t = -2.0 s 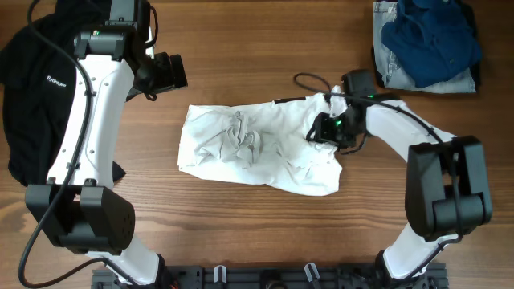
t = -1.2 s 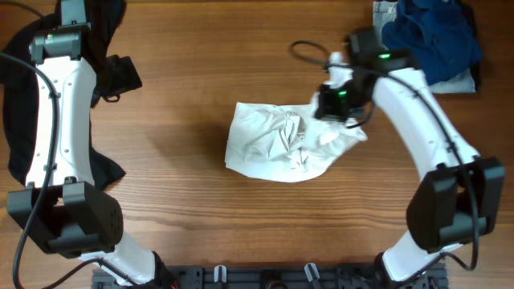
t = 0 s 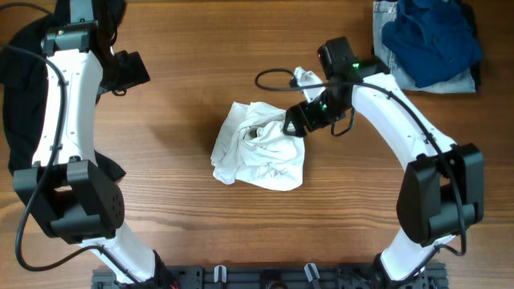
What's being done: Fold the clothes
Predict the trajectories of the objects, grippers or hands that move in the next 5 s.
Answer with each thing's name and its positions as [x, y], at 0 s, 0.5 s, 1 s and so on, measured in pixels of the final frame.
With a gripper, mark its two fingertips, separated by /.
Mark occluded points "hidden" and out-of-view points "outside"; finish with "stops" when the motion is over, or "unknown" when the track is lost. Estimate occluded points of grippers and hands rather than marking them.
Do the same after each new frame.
robot's right gripper: [285, 132]/[308, 121] [289, 134]/[289, 133] [282, 132]/[297, 126] [287, 132]/[303, 124] [290, 135]/[290, 135] [223, 183]/[229, 174] [271, 111]/[295, 108] [277, 117]/[278, 117] [207, 83]/[217, 81] [260, 119]/[286, 113] [274, 140]/[294, 133]

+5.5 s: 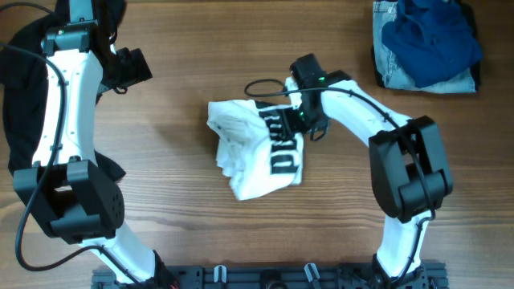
white T-shirt with black lettering: [259, 145] [302, 113] [302, 114] [315, 104] [355, 72] [393, 44] [423, 35] [431, 30] [424, 28] stops
robot's left gripper: [104, 91]/[143, 76] [104, 86]/[143, 71] [101, 88]/[141, 75] [99, 92]/[139, 78] [99, 92]/[139, 79] [99, 92]/[139, 79] [99, 92]/[139, 78] [98, 85]/[138, 71] stops
robot's right gripper: [286, 131]/[306, 127] [319, 64]/[356, 53] [269, 116]/[298, 105] [268, 126]/[288, 115] [310, 102]/[311, 101] [435, 30]/[436, 30] [483, 9]/[483, 10] outside outside [417, 22]/[451, 33] outside

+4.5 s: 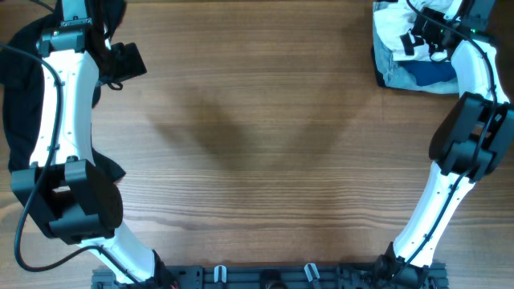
robot's left gripper: [97, 82]/[137, 69] [98, 83]/[137, 69] [98, 83]/[137, 69] [98, 83]/[138, 69] [98, 84]/[138, 70] [98, 84]/[138, 70] [91, 82]/[133, 69] [83, 120]/[129, 106] [100, 152]/[143, 142] [111, 159]/[152, 150] [111, 159]/[152, 150]
robot's right gripper: [417, 22]/[450, 33] outside outside [465, 34]/outside [380, 140]/[420, 145] [377, 144]/[418, 148] stops

